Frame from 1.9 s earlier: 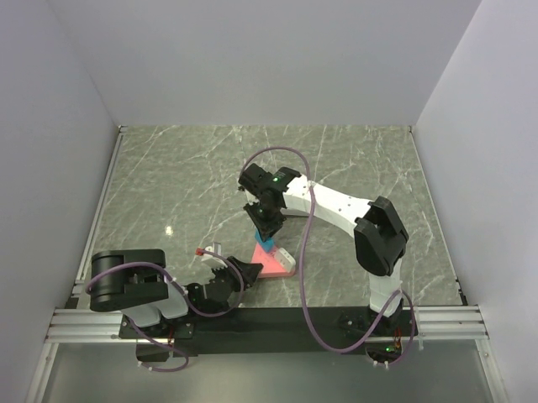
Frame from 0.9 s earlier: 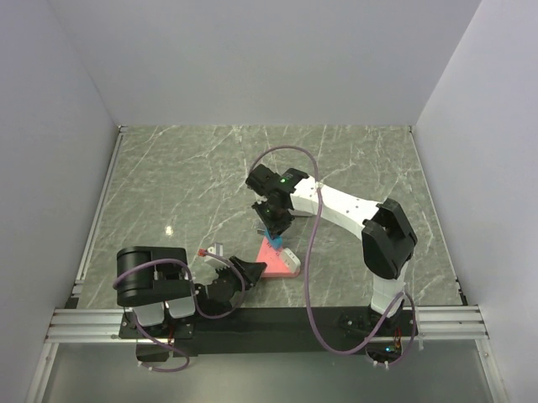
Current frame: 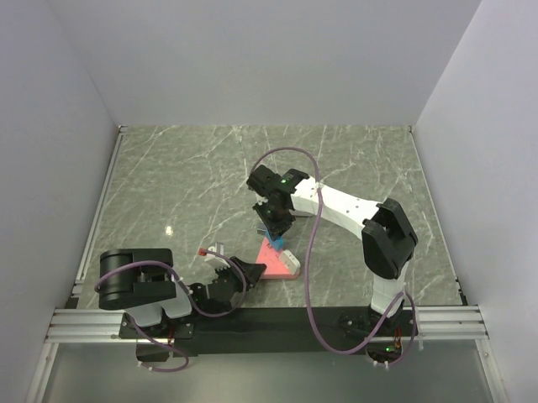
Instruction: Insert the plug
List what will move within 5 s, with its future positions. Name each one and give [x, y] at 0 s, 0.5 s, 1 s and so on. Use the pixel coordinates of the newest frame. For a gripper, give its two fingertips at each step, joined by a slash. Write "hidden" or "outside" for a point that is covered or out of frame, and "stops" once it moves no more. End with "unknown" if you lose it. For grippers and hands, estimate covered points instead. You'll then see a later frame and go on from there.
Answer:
robot's right gripper: [274, 238]/[277, 236] [273, 239]/[276, 237] [272, 240]/[275, 238] [268, 245]/[275, 241] [267, 245]/[271, 243] [266, 246]/[270, 244] [267, 246]/[270, 244] [266, 246]/[270, 244] stops

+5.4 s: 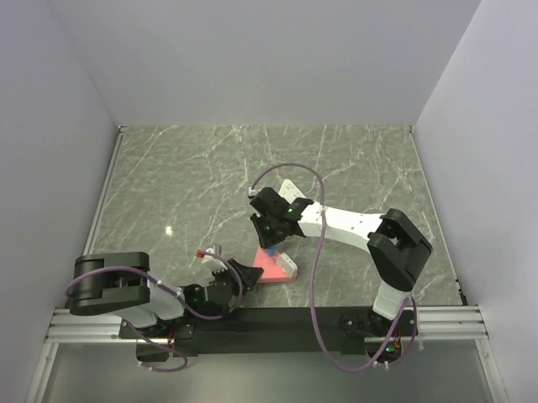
pink triangular power strip: [272, 267] [268, 268] [249, 265] [233, 253] [225, 236] [219, 222] stops
blue plug: [270, 248] [265, 250] [246, 247] [231, 233] [224, 215] [219, 199] stops
white plug: [286, 264] [281, 264] [262, 262] [245, 250] [238, 232] [232, 218] stops
gray plug: hidden hidden [265, 228] [265, 228] [265, 228] [265, 228] [265, 228] [265, 228] hidden hidden [266, 213]
robot's left gripper: [254, 270]/[262, 268] [252, 271]/[259, 269] [226, 272]/[246, 265] [217, 280]/[241, 274] [220, 278]/[245, 274] [212, 250]/[237, 247] [202, 228]/[227, 224] [209, 231]/[234, 228] [208, 229]/[232, 226] [213, 228]/[237, 227] [225, 208]/[246, 209]
robot's right gripper: [262, 248]/[266, 246] [260, 252]/[263, 250] [236, 248]/[239, 246] [220, 227]/[224, 225] [213, 202]/[221, 198] [213, 188]/[236, 176] [256, 215]/[276, 201] [253, 227]/[268, 209] [256, 238]/[265, 225] [261, 226]/[266, 220] [261, 225]/[266, 218]

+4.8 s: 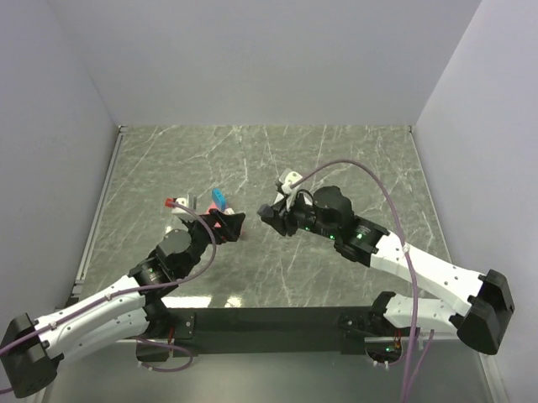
gray plug: [266, 212] [267, 216] [270, 218] [262, 219] [251, 211] [252, 213] [262, 216] [268, 215] [273, 206] [276, 198] [273, 198]
robot's left gripper: [220, 214]/[243, 213] [242, 211]/[260, 212] [255, 213]/[267, 215] [260, 215]/[264, 216] [246, 201]/[251, 203] [248, 208]/[253, 211] [261, 217]/[267, 219] [263, 210]/[269, 213] [272, 198]/[279, 200] [273, 193]/[279, 195] [271, 192]/[278, 194]
robot's right gripper: [262, 216]/[267, 209] [261, 225]/[266, 218] [260, 223]/[265, 216] [258, 225]/[264, 218] [260, 227]/[275, 209] [270, 200]/[288, 187] [278, 207]/[296, 199] [284, 208]/[302, 200] [306, 190]/[323, 189] [306, 189]/[322, 189] [295, 201]/[310, 199]

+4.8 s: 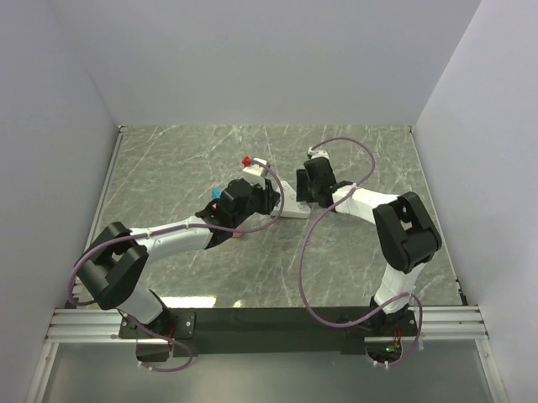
gray plug: [276, 197] [268, 200] [261, 202] [256, 206] [256, 207] [267, 213] [279, 221] stops
white triangular power strip: [288, 203] [281, 211] [279, 211] [277, 213] [271, 219] stops
robot's left gripper: [272, 192]/[279, 194] [265, 192]/[272, 194] [257, 194]/[263, 196] [254, 198]/[261, 200] [254, 199]/[260, 201] [262, 208]/[269, 209] [274, 214]/[281, 216] [280, 212]/[284, 217] [281, 219]/[285, 225] stops
robot's right gripper: [299, 195]/[314, 194] [292, 210]/[309, 208] [278, 192]/[296, 189] [281, 206]/[297, 207] [273, 231]/[288, 231] [294, 203]/[311, 205] [301, 207]/[319, 209] [304, 206]/[322, 207] [302, 208]/[320, 208] [300, 211]/[318, 211] [300, 213]/[317, 213]

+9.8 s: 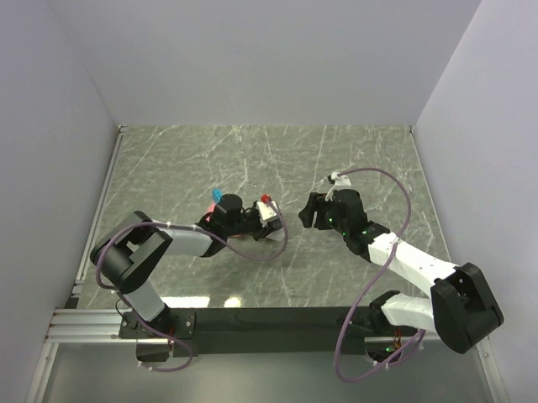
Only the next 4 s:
gray plug: [276, 225] [278, 229] [287, 231] [290, 235] [291, 237] [292, 238] [289, 239] [287, 240] [284, 240]
white triangular power strip: [267, 225] [270, 229] [277, 231] [279, 234] [279, 236] [279, 238] [276, 238] [273, 238] [269, 238]
robot's left gripper: [279, 220]/[282, 226] [282, 224]/[285, 231] [289, 226]/[292, 233] [292, 231]/[295, 237] [291, 235]/[294, 242] [290, 237]/[295, 246] [284, 235]/[297, 255] [270, 219]/[289, 241] [159, 169]/[187, 159]
robot's right gripper: [300, 213]/[317, 213] [300, 211]/[317, 211] [301, 209]/[318, 209] [301, 208]/[318, 207] [302, 207]/[319, 206] [301, 207]/[318, 206] [301, 207]/[318, 206] [308, 197]/[329, 196] [330, 182]/[353, 185]

